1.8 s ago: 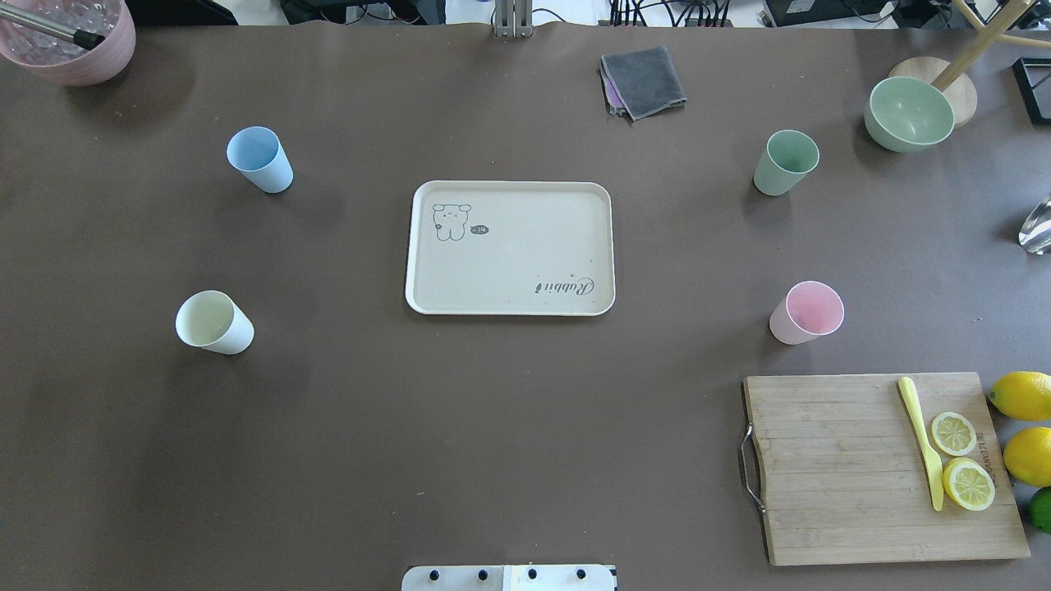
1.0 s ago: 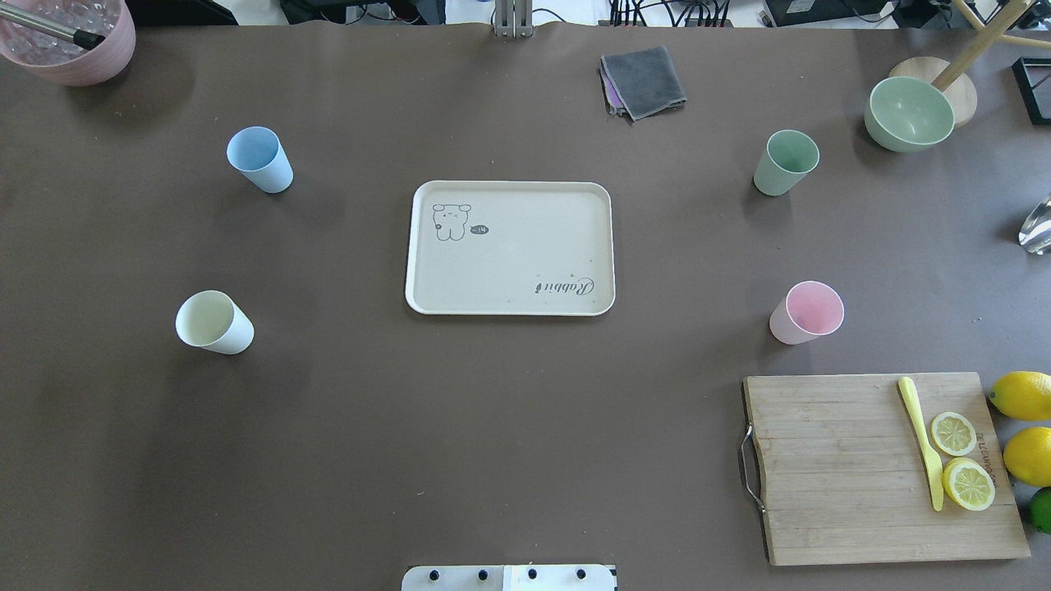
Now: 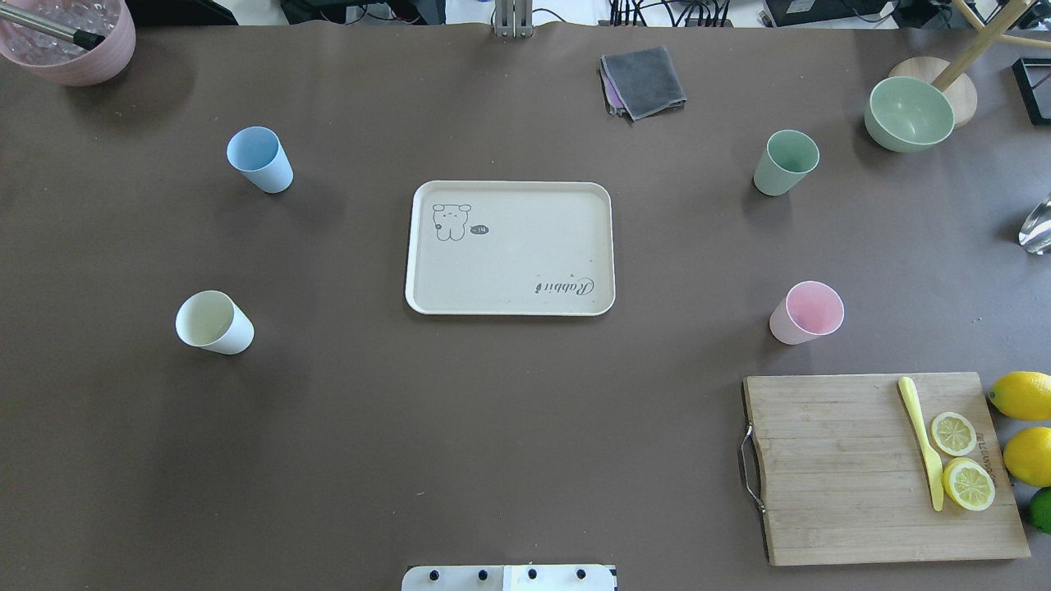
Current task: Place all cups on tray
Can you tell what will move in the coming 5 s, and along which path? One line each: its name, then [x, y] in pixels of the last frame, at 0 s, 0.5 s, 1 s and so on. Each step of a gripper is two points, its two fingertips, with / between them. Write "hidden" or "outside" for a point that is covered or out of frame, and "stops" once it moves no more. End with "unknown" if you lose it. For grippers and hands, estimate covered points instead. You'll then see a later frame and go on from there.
pink cup: [806, 312] [806, 312] [806, 312] [806, 312] [806, 312] [806, 312] [802, 311] [781, 304] [727, 282] [644, 246] [594, 245]
robot's left gripper: outside outside outside outside outside/[22, 200] outside/[30, 199] outside/[32, 199] [12, 228]/[63, 219] [97, 271]/[143, 265] [138, 291]/[182, 287] [174, 305]/[216, 303]
robot's right gripper: outside outside outside [898, 205]/[950, 200] [814, 257]/[867, 250] [817, 294]/[867, 286] [816, 308]/[856, 302] [819, 310]/[822, 310] [749, 269]/[750, 268] [661, 240]/[663, 240] [611, 246]/[613, 245]

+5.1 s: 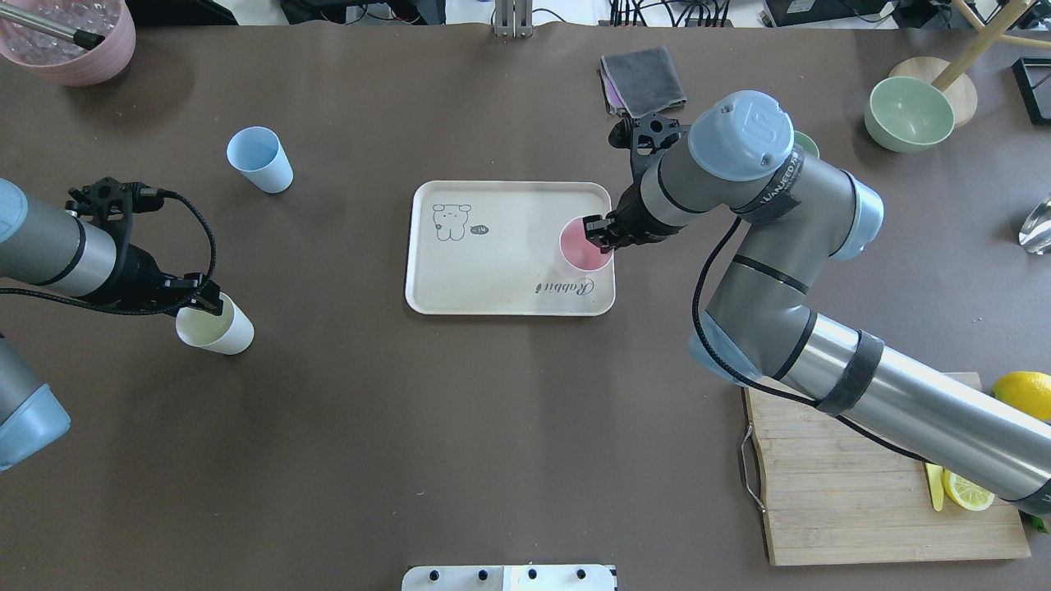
cream cup: [213, 322] [254, 306] [299, 284] [369, 251] [454, 219] stops
green cup: [787, 163] [787, 163] [787, 163] [787, 163] [787, 163] [787, 163] [787, 163] [780, 160] [733, 154] [637, 165] [563, 180]
robot's left gripper: [180, 309]/[219, 308] [208, 316]/[210, 316] [290, 274]/[292, 274] [394, 225]/[395, 224] [429, 220]/[432, 219] [424, 214]/[467, 206] [414, 209]/[474, 199] [393, 194]/[455, 182] [263, 155]/[327, 155] [148, 111]/[210, 122] [131, 116]/[191, 125]
robot's right gripper: [604, 246]/[606, 246] [597, 246]/[598, 246] [590, 231]/[614, 230] [685, 167]/[741, 167] [784, 157]/[839, 155] [826, 148]/[882, 149] [799, 156]/[853, 161] [803, 169]/[821, 171] [754, 152]/[755, 152] [621, 165]/[623, 165] [581, 189]/[583, 190]

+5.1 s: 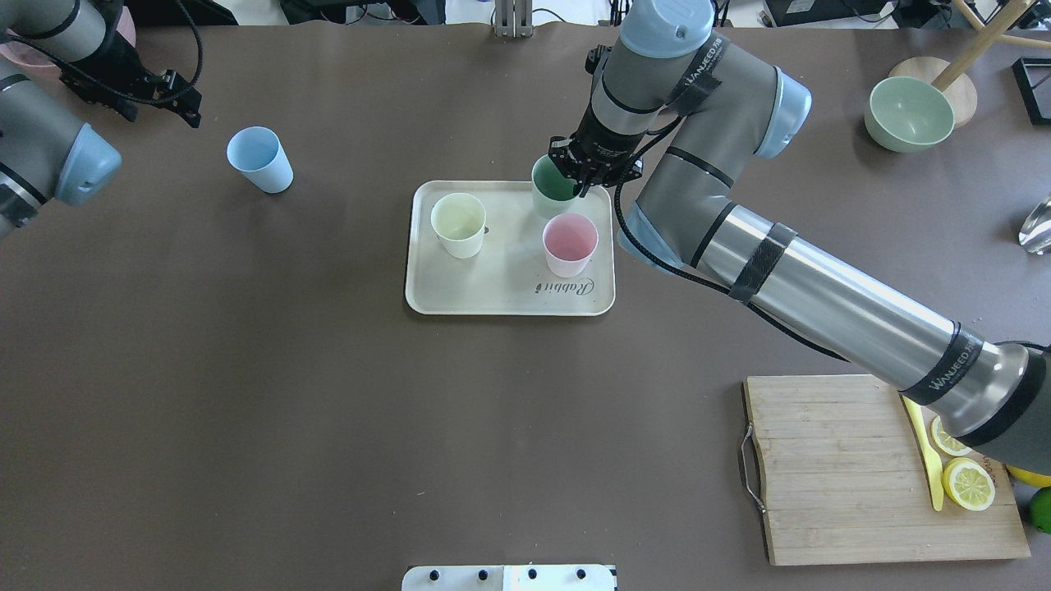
blue cup: [259, 159] [259, 159] [260, 159] [267, 153] [321, 138] [418, 147] [459, 171] [461, 182] stops
robot's left gripper: [135, 116]/[195, 123] [165, 123]/[224, 127] [192, 142]/[244, 145] [222, 145]/[241, 145] [285, 123]/[286, 123] [387, 139]/[388, 138] [438, 177]/[440, 176] [393, 165]/[445, 154] [220, 111]/[283, 107] outside/[1, 105] outside
robot's right gripper: [579, 191]/[581, 191] [563, 187]/[594, 194] [554, 174]/[611, 187] [555, 166]/[613, 180] [567, 138]/[625, 155] [580, 127]/[638, 145] [595, 127]/[653, 146] [601, 121]/[659, 140] [718, 80]/[775, 98] [898, 83]/[954, 90] [1037, 151]/outside

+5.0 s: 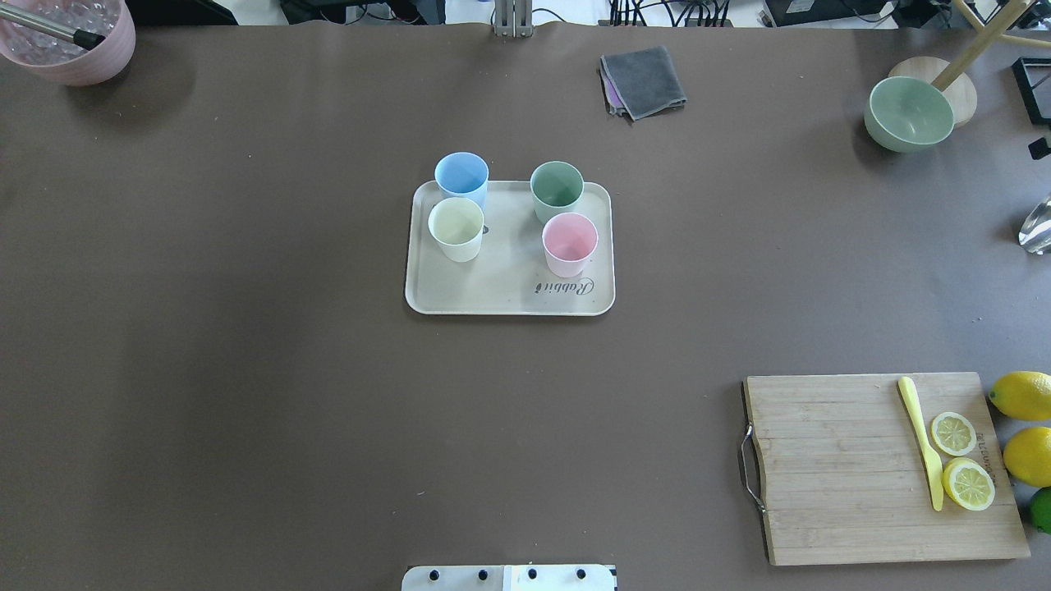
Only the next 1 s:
robot's right gripper: [1035, 150]/outside outside outside

